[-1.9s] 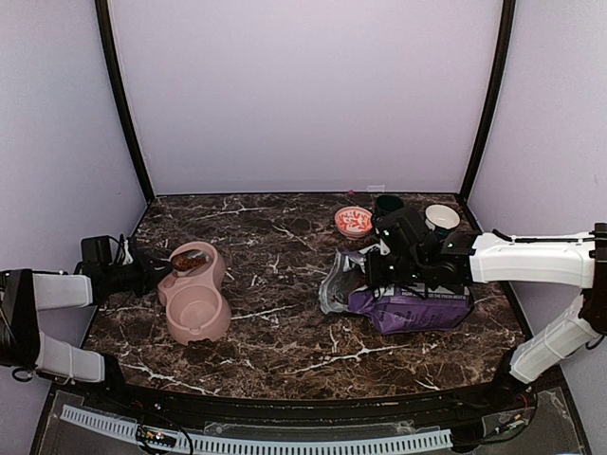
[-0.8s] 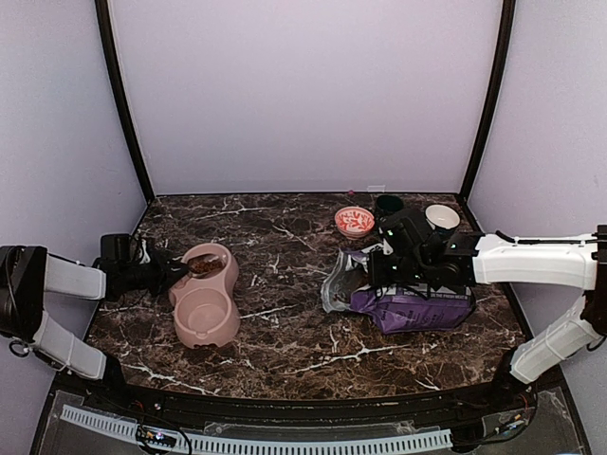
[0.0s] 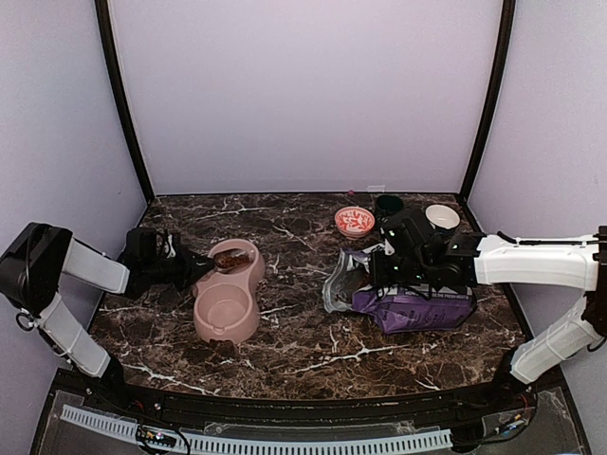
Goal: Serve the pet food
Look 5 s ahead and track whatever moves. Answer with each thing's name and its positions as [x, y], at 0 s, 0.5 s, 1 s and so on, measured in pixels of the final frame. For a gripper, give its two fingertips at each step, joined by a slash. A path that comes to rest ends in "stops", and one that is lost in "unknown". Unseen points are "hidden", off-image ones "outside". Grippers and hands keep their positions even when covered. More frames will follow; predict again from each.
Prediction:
pink double pet bowl: [229, 292] [229, 292] [222, 293] [217, 293] stops
metal scoop: [226, 260] [226, 260] [218, 260] [212, 260] [206, 257] [202, 254] [203, 250] [232, 247] [268, 263] [293, 272] [312, 277]
robot's left gripper: [213, 266]/[214, 262] [212, 265]/[213, 262] [205, 265]/[207, 262] [197, 262]/[200, 260] [194, 260]/[197, 258] [189, 257]/[192, 255] [190, 247]/[194, 246] [216, 245]/[219, 244] [247, 260]/[250, 259] [288, 286]/[290, 286] [305, 282]/[307, 282]
robot's right gripper: [373, 266]/[373, 266] [373, 266]/[373, 266] [373, 266]/[373, 266] [373, 266]/[373, 266] [372, 266]/[372, 266] [373, 266]/[373, 266] [373, 266]/[373, 266] [365, 262]/[365, 262] [363, 258]/[363, 258] [359, 258]/[368, 256] [349, 273]/[363, 270]

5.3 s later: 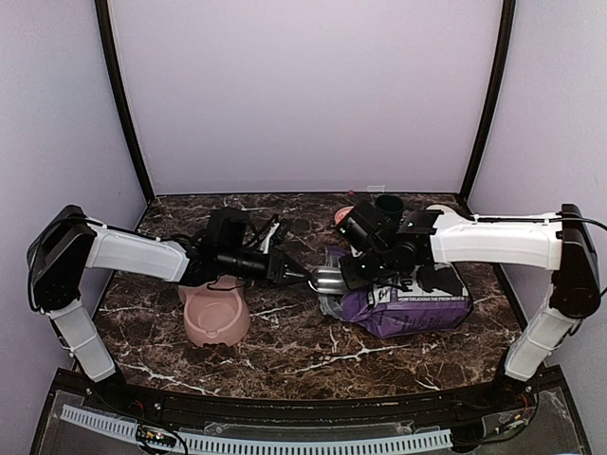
metal scoop: [324, 280] [327, 280] [329, 277] [338, 283] [349, 285] [359, 288] [365, 290] [365, 291] [357, 291] [350, 288] [346, 285]
robot's left gripper: [308, 278]/[310, 278] [309, 278]/[311, 277] [310, 277]/[312, 275] [318, 282]/[320, 281] [332, 282]/[335, 282] [342, 284]/[345, 284] [350, 288]/[352, 287] [348, 291]/[350, 289] [336, 290]/[338, 288] [329, 288]/[331, 286] [323, 283]/[325, 282]
robot's right gripper: [344, 278]/[360, 274] [347, 282]/[360, 278] [359, 271]/[359, 271] [362, 266]/[362, 266] [367, 262]/[367, 262] [366, 265]/[366, 265] [365, 269]/[365, 269] [369, 272]/[369, 272] [372, 270]/[372, 270] stops

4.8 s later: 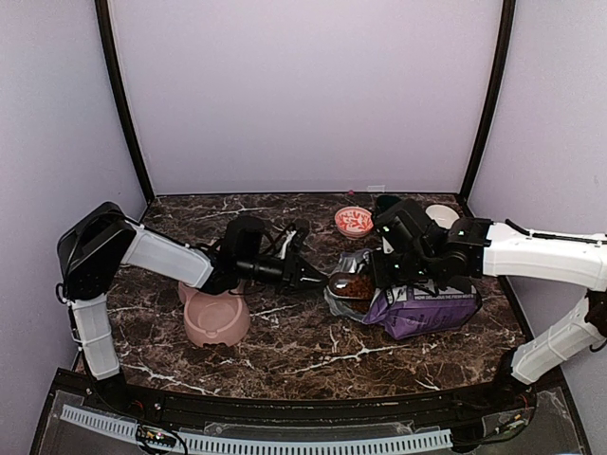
metal scoop: [347, 285] [343, 286] [342, 288] [344, 286] [342, 282] [337, 279] [334, 270] [332, 258] [320, 248] [296, 238] [256, 238]
robot's left gripper: [325, 283]/[327, 282] [320, 282]/[322, 280] [320, 285]/[322, 284] [322, 283]/[324, 281] [319, 280]/[320, 278] [313, 274]/[314, 272] [309, 271]/[310, 269] [305, 258]/[306, 255] [300, 252]/[300, 249] [271, 242]/[271, 239] [232, 242]/[232, 239]

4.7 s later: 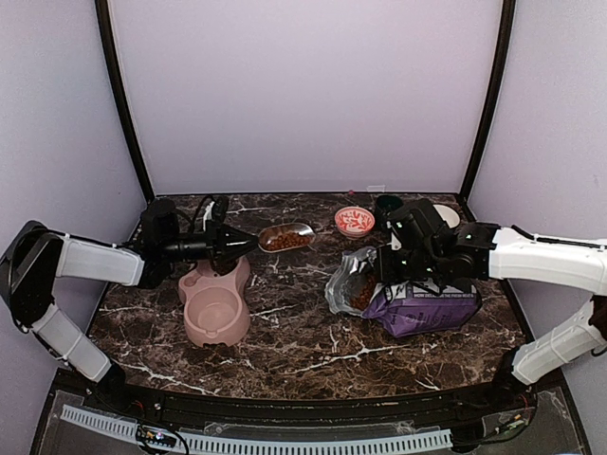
metal scoop: [282, 239] [239, 238] [205, 240] [199, 251] [193, 262] [192, 261] [190, 259] [190, 258] stops
robot's left gripper: [257, 243]/[257, 241] [216, 242]/[216, 240] [184, 248]/[184, 245] [178, 261]/[179, 258] [177, 269]/[178, 266] [176, 268]/[178, 265] [173, 263]/[175, 260] [175, 263]/[178, 260] [179, 263]/[182, 260] stops
robot's right gripper: [377, 265]/[377, 265] [376, 264]/[376, 264] [375, 264]/[375, 264] [375, 264]/[375, 264] [372, 265]/[372, 265] [369, 266]/[369, 266] [369, 267]/[369, 267] [363, 265]/[363, 265] [362, 263]/[362, 263] [358, 259]/[358, 259] [358, 259]/[358, 259]

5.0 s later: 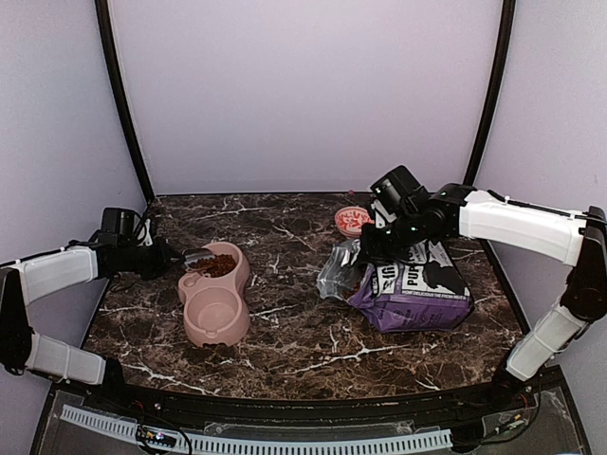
metal scoop: [193, 256] [193, 256] [194, 257] [195, 256] [196, 252] [199, 247] [251, 246] [300, 269] [330, 283] [349, 289] [359, 292]
robot's left gripper: [180, 261]/[183, 259] [180, 261]/[183, 259] [184, 260]/[187, 258] [186, 258]/[190, 257] [189, 247]/[194, 247] [190, 244]/[195, 244] [237, 242]/[241, 242] [286, 262]/[289, 262] [310, 277]/[314, 278] [333, 289]/[336, 289] [343, 294]/[346, 294]

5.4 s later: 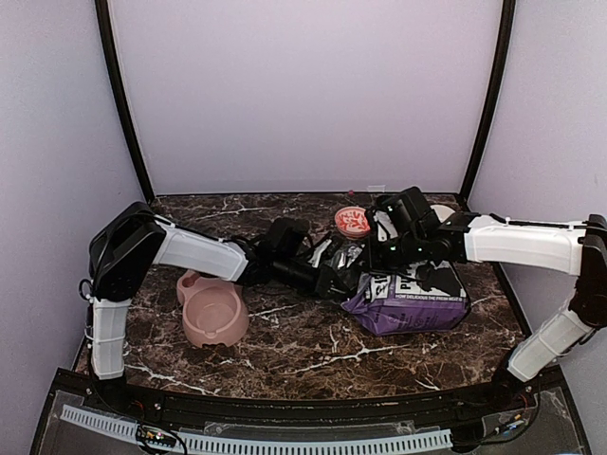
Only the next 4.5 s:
metal scoop: [363, 293] [364, 294] [361, 296] [352, 297] [341, 291] [334, 288] stops
robot's left gripper: [347, 297]/[350, 297] [350, 298]/[352, 298] [348, 300]/[350, 299] [336, 300]/[338, 299] [322, 294]/[324, 293] [313, 286]/[315, 284] [309, 285]/[311, 283] [313, 286]/[316, 285] [317, 284]/[320, 283] [312, 287]/[314, 285]

